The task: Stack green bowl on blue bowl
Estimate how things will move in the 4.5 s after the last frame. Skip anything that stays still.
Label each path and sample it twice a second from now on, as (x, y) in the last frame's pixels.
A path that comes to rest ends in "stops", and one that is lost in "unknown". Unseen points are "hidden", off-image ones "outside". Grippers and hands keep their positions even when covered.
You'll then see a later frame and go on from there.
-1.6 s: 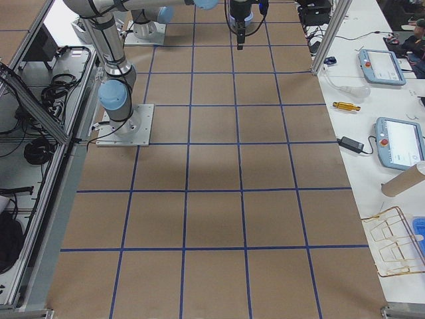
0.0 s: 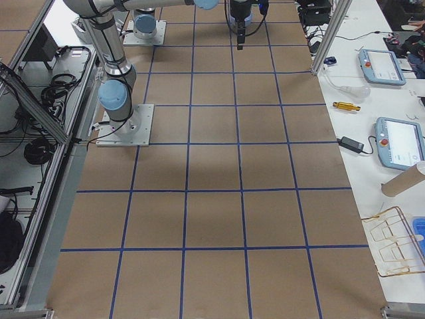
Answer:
green bowl: hidden (248, 9) (247, 9) (245, 11) (244, 12) (243, 14) stops

